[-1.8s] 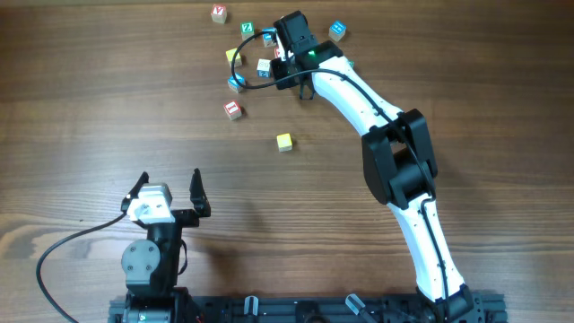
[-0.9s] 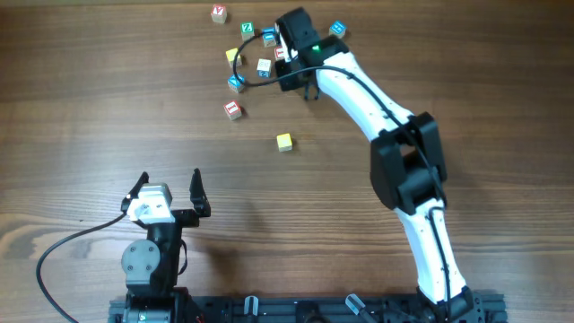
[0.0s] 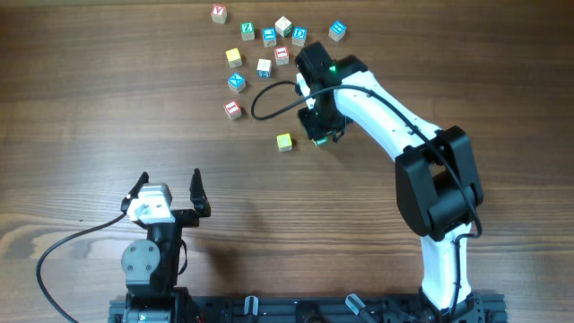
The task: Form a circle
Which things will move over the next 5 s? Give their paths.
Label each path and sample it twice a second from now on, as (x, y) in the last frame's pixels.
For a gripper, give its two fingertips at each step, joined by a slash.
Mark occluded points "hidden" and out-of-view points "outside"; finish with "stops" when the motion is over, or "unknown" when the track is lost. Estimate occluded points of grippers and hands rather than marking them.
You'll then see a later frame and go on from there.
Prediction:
white and green letter block: (319, 137) (310, 142) (304, 149) (301, 150) hidden hidden (301, 150) stops
robot's right gripper: (314, 135)/(323, 131) (308, 141)/(315, 136) (302, 152)/(310, 147) (300, 150)/(309, 147) (296, 157)/(310, 152) (298, 158)/(313, 152) (294, 142)/(312, 135) (322, 138)/(322, 138) (314, 142)/(314, 142) (309, 143)/(309, 143) (308, 141)/(308, 141)

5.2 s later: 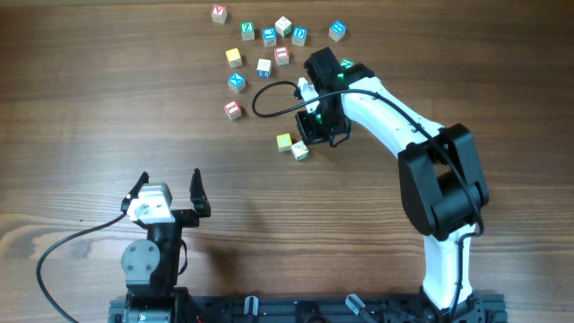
red letter I block: (233, 110) (233, 110) (233, 110) hidden hidden hidden hidden (265, 155) (267, 159) (267, 163) (267, 164)
robot's right gripper: (306, 141)/(306, 141) (309, 108)/(309, 108) (275, 104)/(275, 103) (244, 84)/(255, 78) (215, 118)/(240, 98) (225, 110)/(236, 101) (238, 119)/(245, 114) (259, 152)/(266, 147) (257, 154)/(267, 146) stops

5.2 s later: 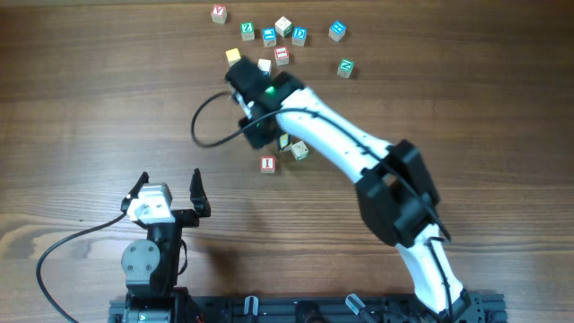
robot's left gripper: (148, 173)/(196, 170) (148, 173)/(195, 170) (148, 173)/(195, 170) (148, 173)/(195, 170) (148, 173)/(195, 170) (157, 168)/(204, 170) (174, 120)/(218, 113) (223, 139)/(236, 135) (254, 148)/(255, 148) (259, 151)/(267, 149) (257, 169)/(275, 166)
robot's right gripper: (257, 134)/(270, 127) (351, 71)/(392, 73) (368, 47)/(409, 52) stops

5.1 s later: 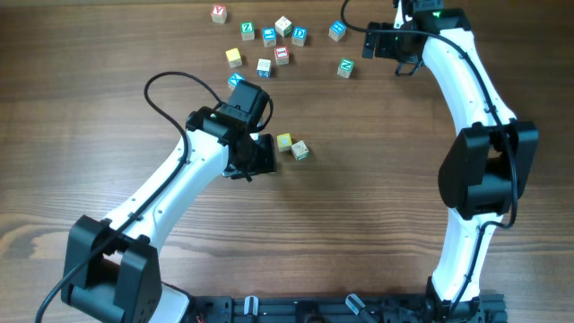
robot's left gripper: (254, 168)/(273, 165) (259, 160)/(269, 158) (259, 160)/(268, 158) (258, 163)/(276, 159) (256, 168)/(277, 164) (257, 167)/(282, 163) (259, 165)/(281, 163) (262, 165)/(279, 163) (266, 159)/(279, 158) (264, 154)/(281, 153) (267, 154)/(278, 153)

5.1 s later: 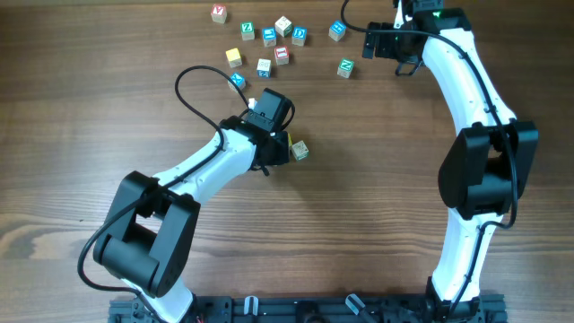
robot's left gripper: (267, 153)/(278, 152) (268, 154)/(281, 154) (266, 153)/(284, 152) (260, 127)/(285, 124) (163, 115)/(201, 93) (159, 116)/(196, 93) stops
robot's right gripper: (368, 46)/(409, 52) (368, 46)/(409, 52) (368, 46)/(409, 52) (368, 46)/(409, 52) (368, 46)/(409, 52) (368, 42)/(408, 48) (364, 48)/(388, 63) (325, 67)/(364, 64) (334, 64)/(356, 65) (338, 65)/(352, 67) (343, 68)/(356, 70)

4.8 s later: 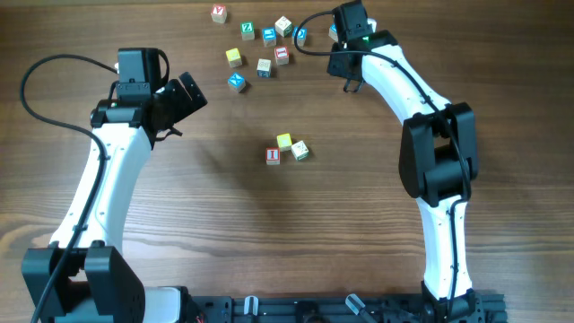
green letter N block: hidden hidden hidden hidden hidden hidden (336, 125) (315, 172) hidden hidden hidden
robot's right gripper: (341, 64)/(355, 67) (335, 65)/(364, 67) (343, 65)/(359, 66) (342, 71)/(356, 71) (341, 66)/(355, 66) (349, 44)/(360, 44) (334, 113)/(347, 111) (309, 190)/(319, 186) (296, 177)/(305, 171) (298, 184)/(312, 175) (299, 179)/(307, 174)

